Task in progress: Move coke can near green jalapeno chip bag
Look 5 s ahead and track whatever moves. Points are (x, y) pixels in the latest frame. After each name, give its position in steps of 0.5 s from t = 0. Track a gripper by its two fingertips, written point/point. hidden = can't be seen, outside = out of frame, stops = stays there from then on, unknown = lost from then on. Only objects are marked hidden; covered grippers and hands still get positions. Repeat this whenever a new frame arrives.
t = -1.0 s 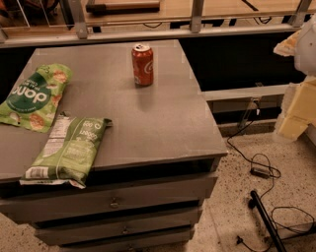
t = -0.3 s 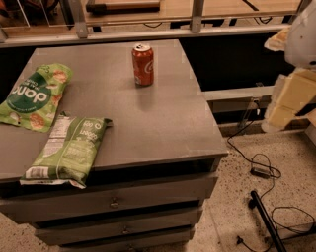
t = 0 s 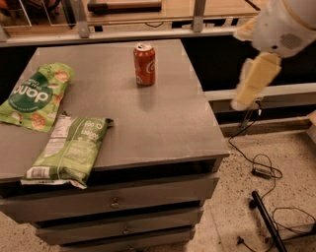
red coke can: (145, 64) (144, 65) (143, 65) (143, 65) (143, 65) (143, 64) (142, 63) (136, 66) (124, 76) (119, 83) (118, 85)
robot gripper: (238, 106)/(235, 35) (182, 79)/(177, 26) (162, 71)/(158, 23) (151, 75)/(154, 28) (141, 74)/(150, 32) (137, 71)/(145, 43) (136, 66)/(142, 48) (130, 69)/(137, 50) (117, 79)/(124, 58) (113, 86)/(120, 64) (111, 89)/(118, 66)

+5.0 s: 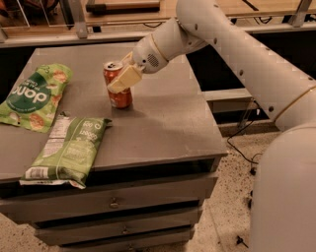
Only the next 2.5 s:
red coke can: (118, 85) (115, 86) (107, 89) (102, 91) (94, 91) (87, 90)
robot gripper: (111, 89)/(118, 66) (109, 91)/(116, 67) (104, 97)/(108, 69) (113, 102)/(106, 62) (118, 104)/(106, 59) (119, 104)/(107, 58)

